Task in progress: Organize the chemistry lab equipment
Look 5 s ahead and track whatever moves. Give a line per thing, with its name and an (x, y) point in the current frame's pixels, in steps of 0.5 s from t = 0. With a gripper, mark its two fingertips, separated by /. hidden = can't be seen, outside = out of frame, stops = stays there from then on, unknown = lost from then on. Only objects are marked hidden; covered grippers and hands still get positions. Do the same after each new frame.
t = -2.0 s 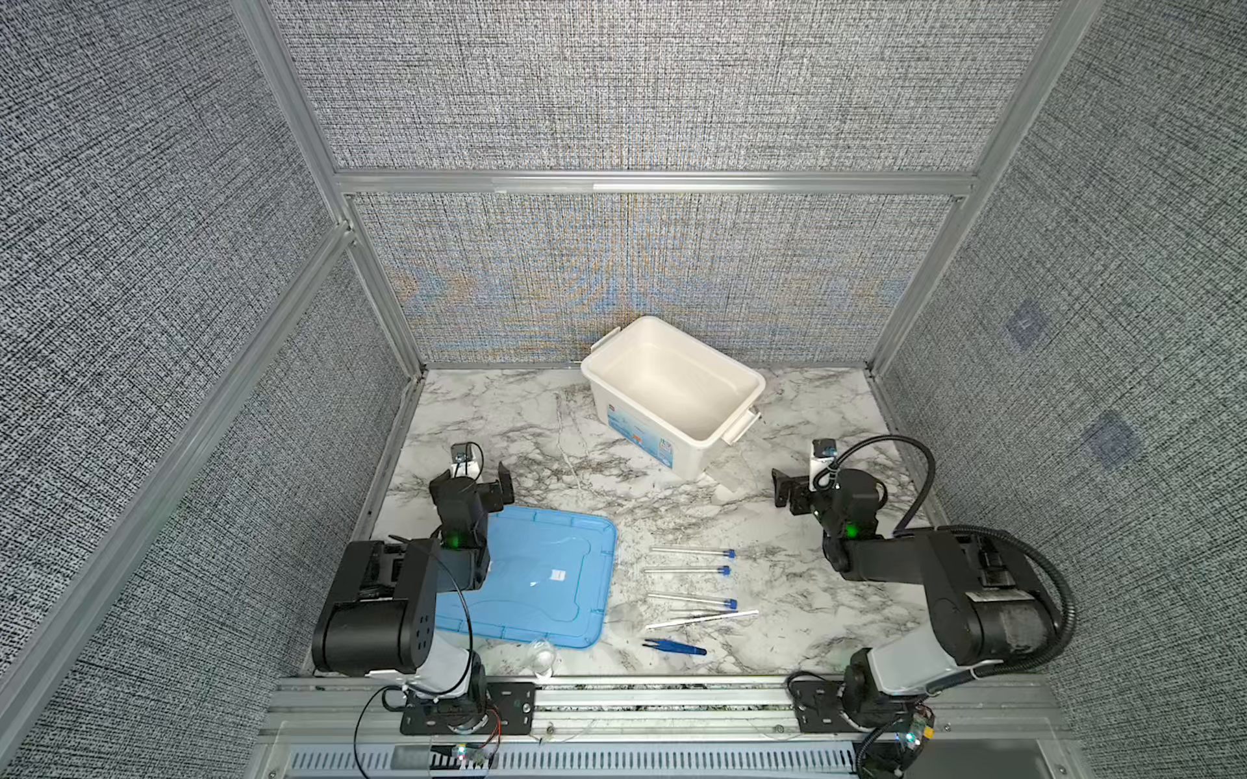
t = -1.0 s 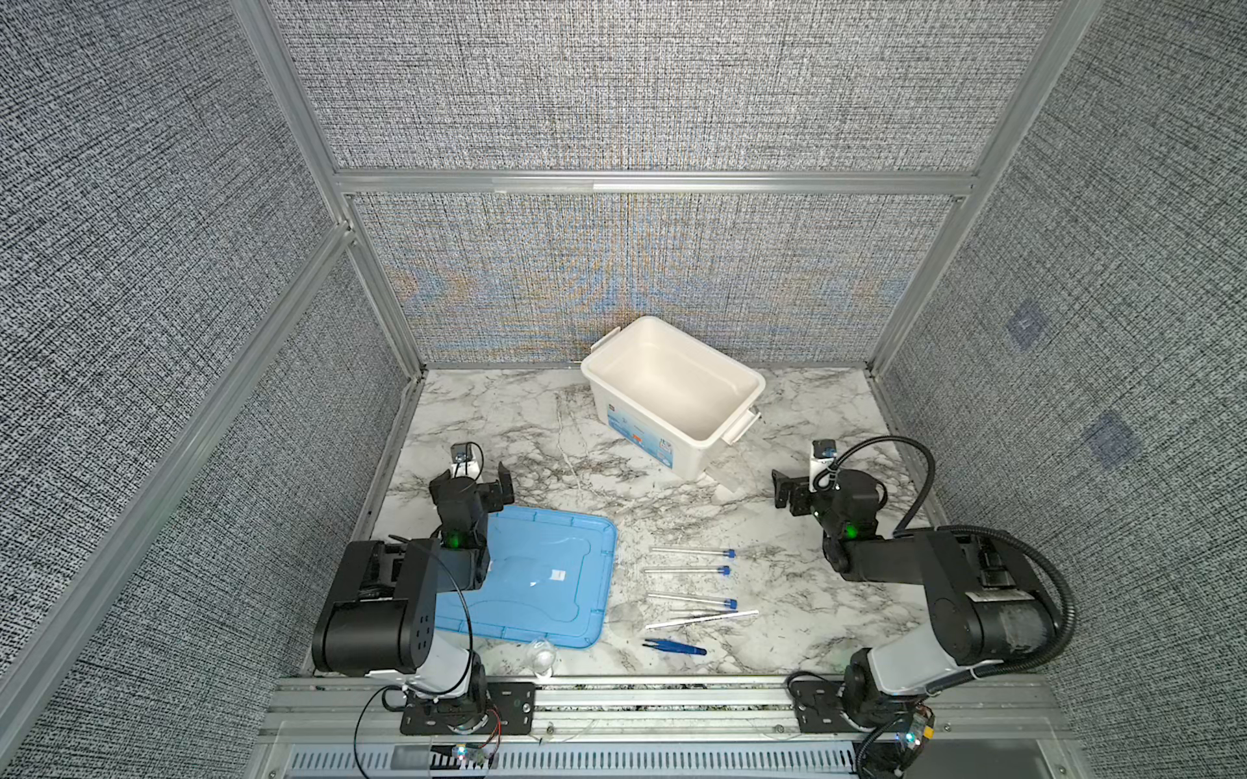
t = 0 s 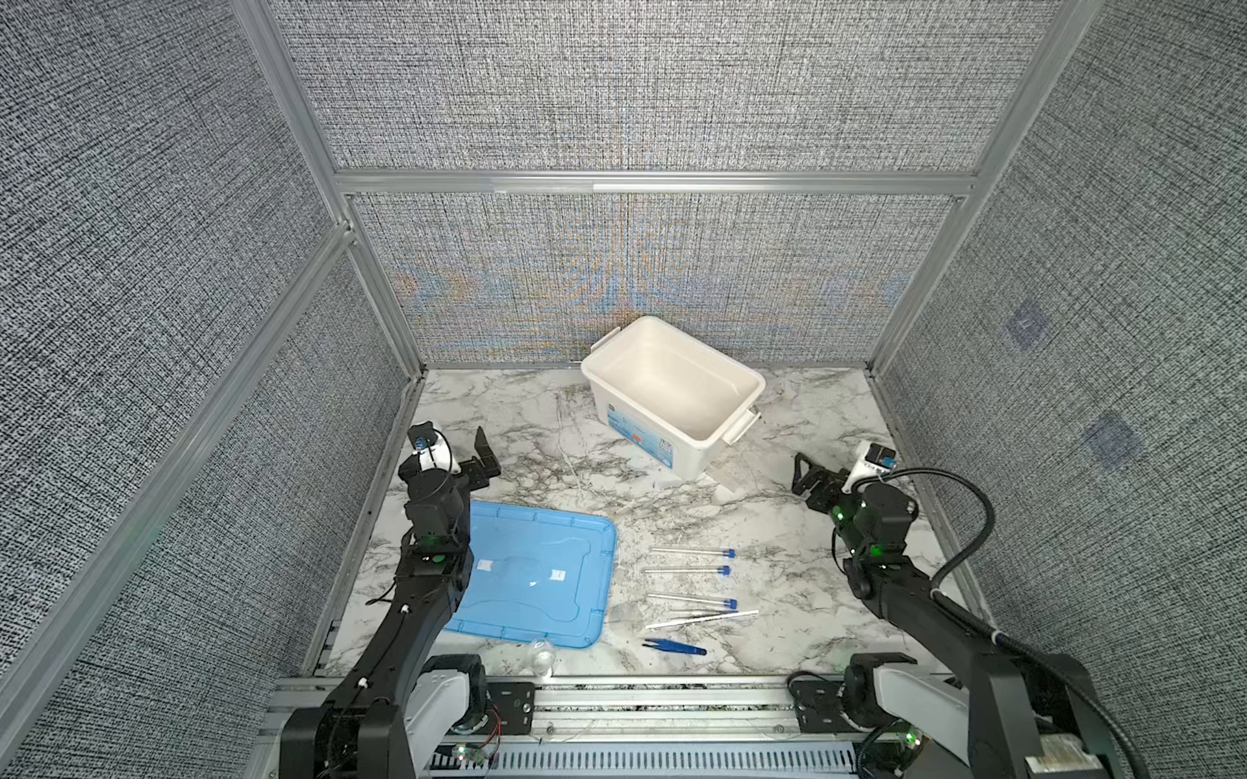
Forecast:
clear test tube rack: (733, 477) (733, 477) (733, 477) (733, 477) (733, 477) (730, 482) (723, 498) (715, 516) (717, 508) (717, 497) (713, 495)
robot's left gripper: (426, 445)/(480, 430) (434, 470)/(480, 445) (479, 468)/(529, 456) (491, 466)/(541, 458) (490, 469)/(540, 461) (493, 468)/(543, 460) (496, 472)/(546, 467) (504, 462)/(556, 459) (569, 474)/(618, 475) (624, 521)/(668, 527) (645, 518)/(688, 518)
robot's right gripper: (799, 454)/(838, 469) (774, 471)/(806, 494) (773, 473)/(786, 491) (746, 476)/(750, 488) (738, 469)/(740, 476) (730, 478)/(731, 479) (720, 516)/(720, 516) (708, 526)/(710, 537) (747, 490)/(759, 508) (738, 479)/(751, 488) (730, 477)/(745, 486)

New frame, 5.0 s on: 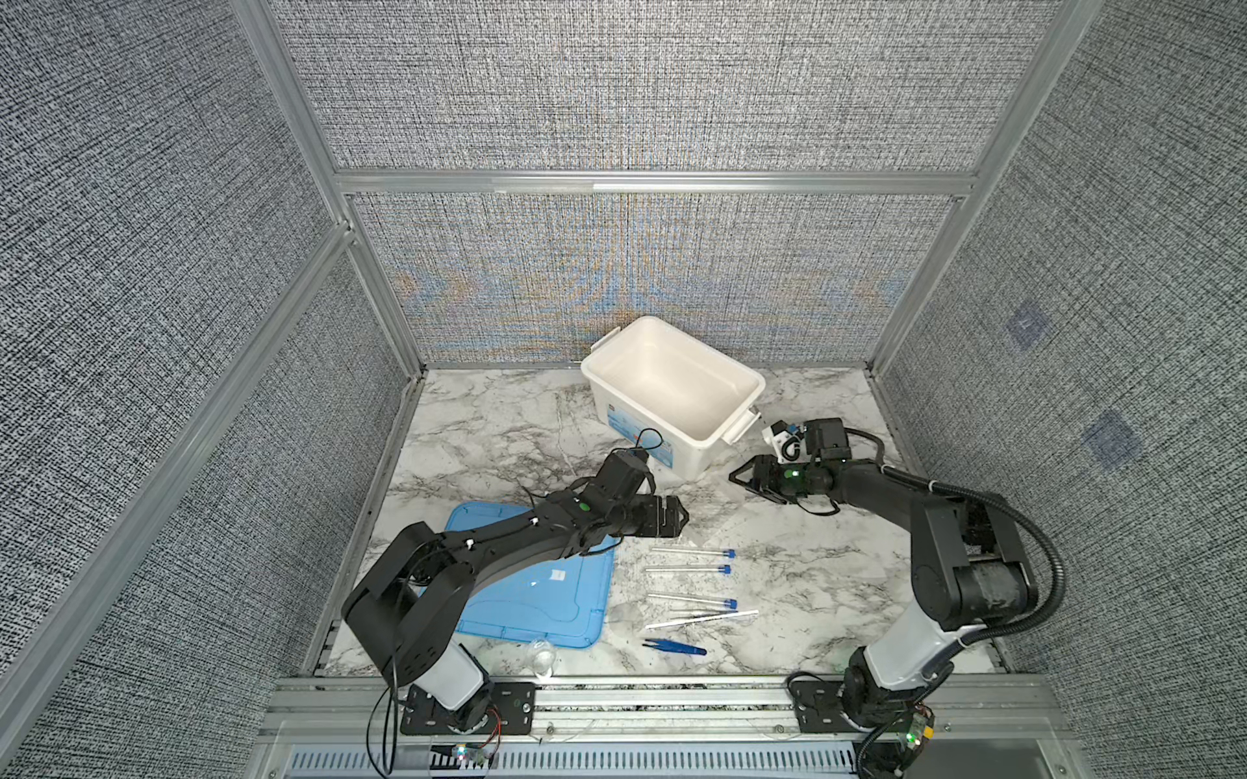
clear test tube rack: (713, 495) (706, 505) (698, 515) (693, 518) (687, 521) stops
robot's left gripper: (645, 518)/(688, 518) (650, 516)/(694, 515) (646, 527)/(685, 526) (653, 524)/(689, 521) (647, 519)/(683, 516) (626, 501)/(668, 496) (562, 476)/(614, 473) (534, 467)/(588, 470) (537, 472)/(590, 476) (533, 477)/(587, 480) (533, 482)/(587, 485)
robot's right gripper: (730, 477)/(745, 486) (720, 498)/(733, 506) (718, 504)/(731, 511) (709, 506)/(721, 513) (701, 516)/(713, 521) (727, 498)/(754, 503) (818, 487)/(871, 509) (751, 551)/(783, 582) (720, 559)/(735, 584) stops

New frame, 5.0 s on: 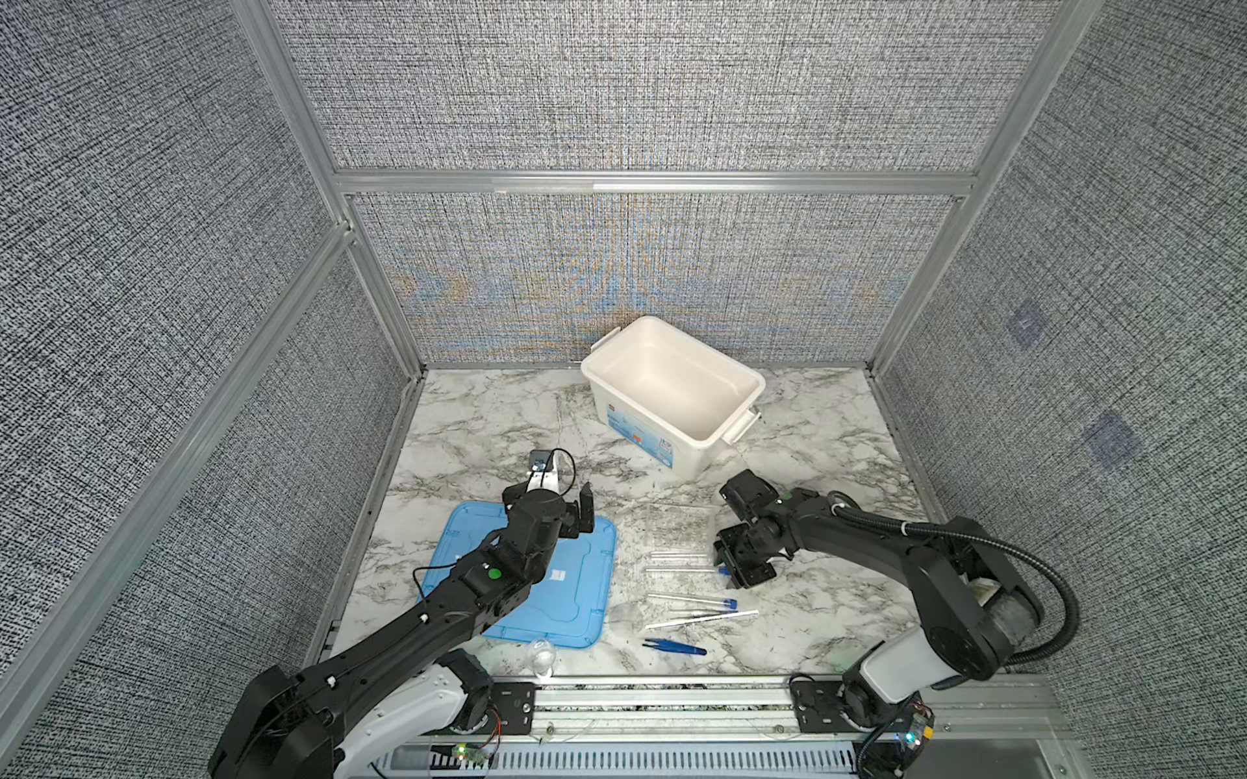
blue-capped test tube: (688, 569) (688, 575) (690, 567) (688, 571) (686, 571) (689, 573) (694, 575) (703, 575) (731, 569) (760, 538) hidden
robot's right gripper: (718, 565)/(728, 585) (718, 567)/(725, 581) (729, 563)/(736, 576) (721, 564)/(729, 579) (718, 564)/(726, 580) (723, 568)/(727, 579) (726, 567)/(729, 576) (740, 568)/(743, 576) (765, 557)/(768, 564) (767, 528)/(771, 534) (760, 486)/(766, 491)

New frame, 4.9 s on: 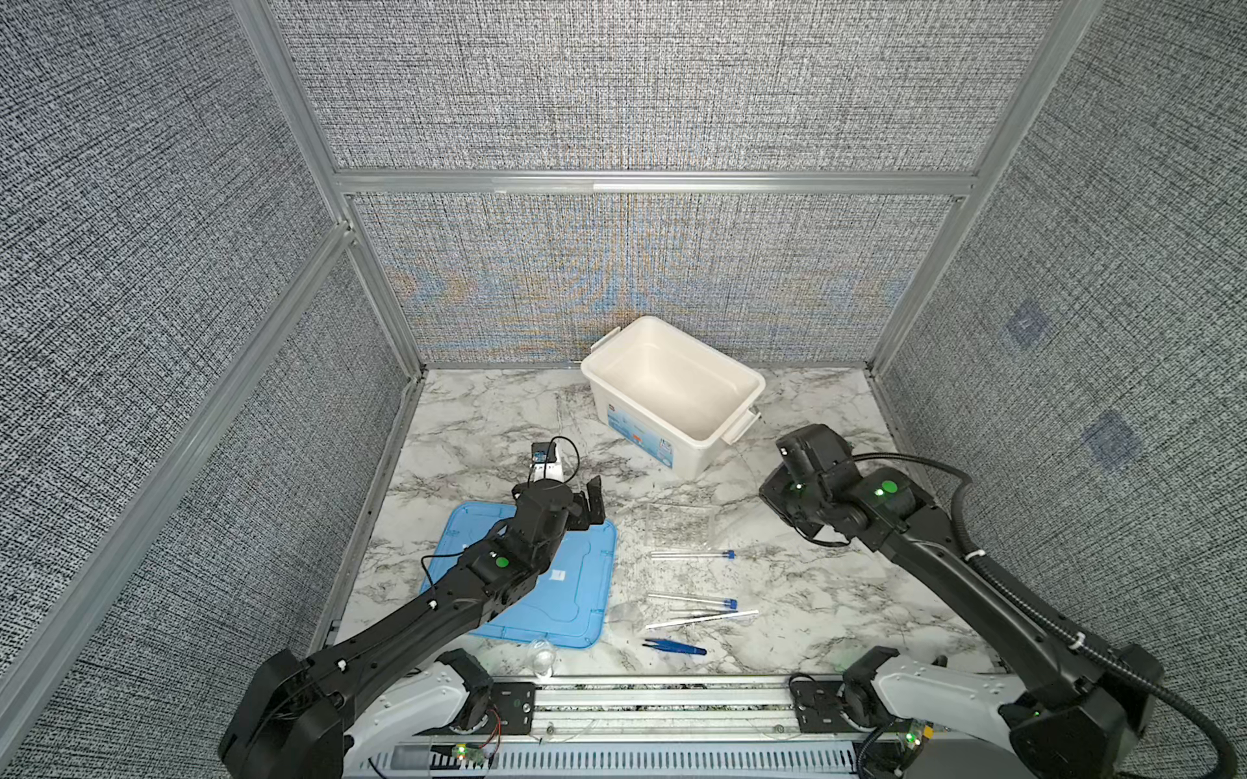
blue-capped test tube: hidden hidden hidden (696, 522) (707, 536) (740, 563) (790, 579) (835, 590) (882, 598) (911, 599) (898, 585)
robot's left gripper: (546, 480)/(598, 479) (539, 484)/(590, 479) (529, 488)/(580, 479) (523, 491)/(575, 481) (526, 490)/(577, 481) (532, 490)/(583, 481) (537, 485)/(588, 477) (537, 482)/(588, 475) (546, 474)/(597, 468) (565, 477)/(614, 475) (567, 482)/(615, 479)
robot's right gripper: (769, 491)/(775, 497) (702, 461)/(710, 462) (657, 454)/(665, 452) (651, 457)/(660, 455) (659, 459)/(667, 458) (675, 485)/(708, 478) (757, 544)/(797, 549) (792, 586)/(827, 604) (823, 534)/(869, 570) (900, 554)/(934, 603) (874, 555)/(904, 598)

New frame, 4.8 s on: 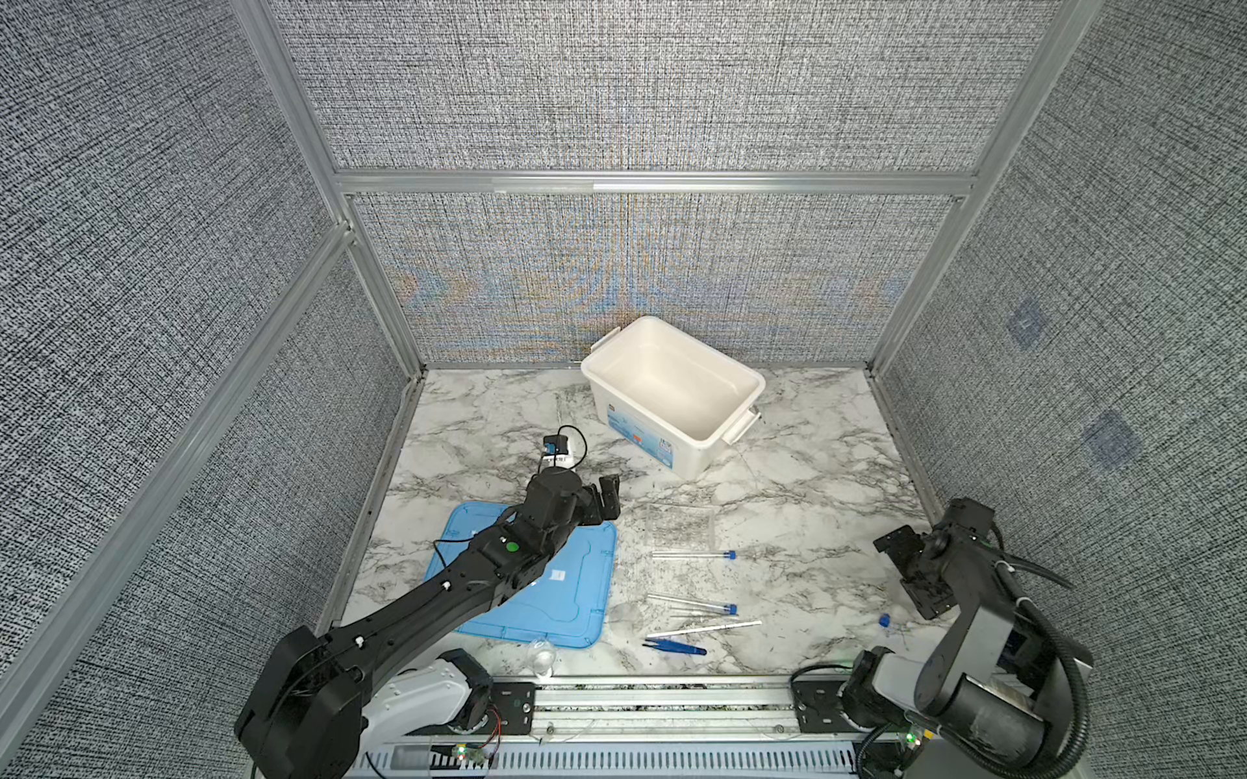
blue-capped test tube: (908, 592) (884, 574) (860, 557) (849, 546) (848, 550) (849, 553) (850, 555) (850, 555) (843, 554) (807, 546) (739, 536)
robot's left gripper: (568, 481)/(616, 478) (568, 486)/(617, 482) (557, 500)/(605, 494) (548, 497)/(597, 492) (546, 497)/(595, 492) (543, 498)/(592, 494) (544, 495)/(593, 490) (542, 496)/(592, 491) (547, 488)/(597, 483) (593, 482)/(638, 484) (649, 512)/(678, 497)
robot's right gripper: (884, 552)/(917, 600) (864, 558)/(885, 586) (834, 555)/(852, 574) (821, 559)/(840, 575) (817, 573)/(832, 586) (819, 581)/(828, 588) (825, 573)/(844, 588) (825, 581)/(833, 588) (826, 582)/(831, 586) (786, 563)/(793, 566) (720, 554)/(726, 554)

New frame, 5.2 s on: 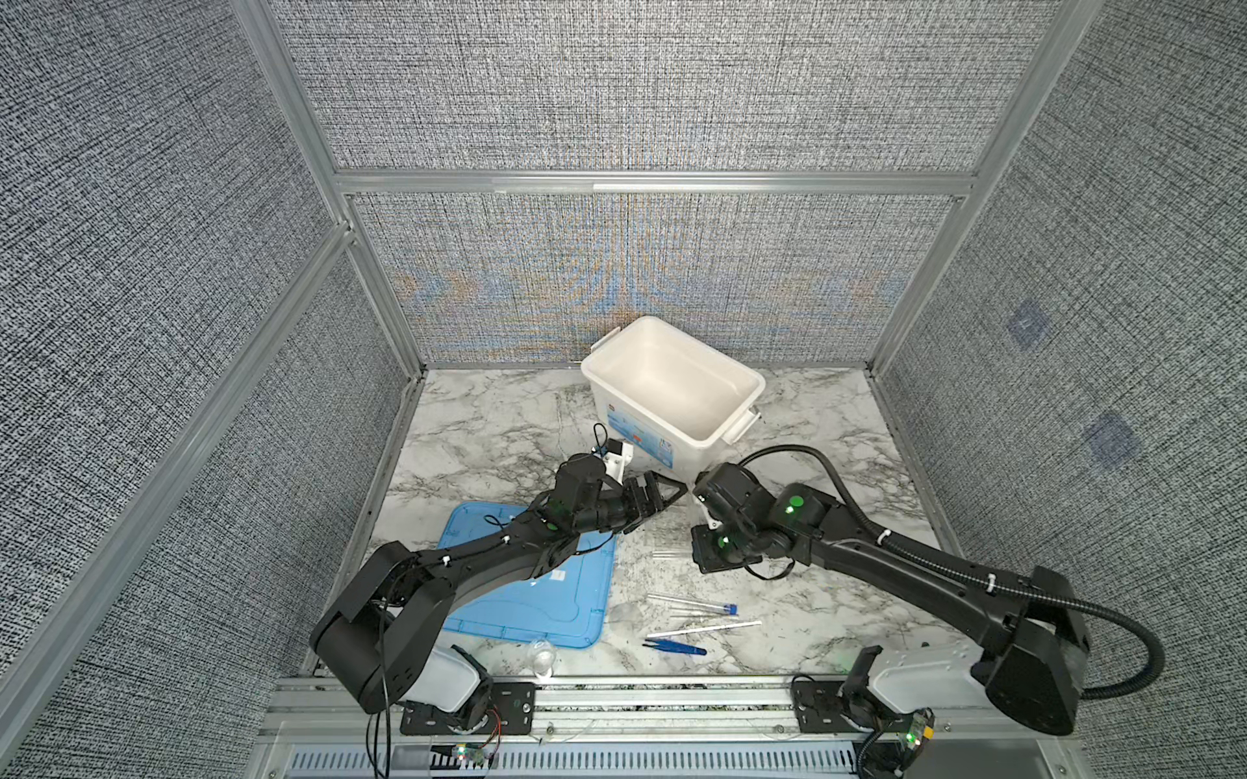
blue-capped test tube: (709, 532) (682, 524) (670, 520) (665, 518) (659, 511) (652, 504) (639, 502) (625, 504) stops
robot's left gripper: (660, 506)/(686, 489) (661, 504)/(683, 486) (666, 500)/(677, 490) (668, 497)/(673, 492) (666, 494)/(669, 491) (661, 489)/(664, 485) (648, 487)/(651, 483) (631, 487)/(634, 483) stops
robot's right gripper: (695, 557)/(701, 556) (670, 550)/(676, 548) (662, 546)/(668, 544) (660, 544)/(667, 542) (661, 544)/(684, 534) (656, 574)/(687, 541) (647, 570)/(679, 524) (633, 525)/(657, 500) (624, 527)/(638, 511) stops

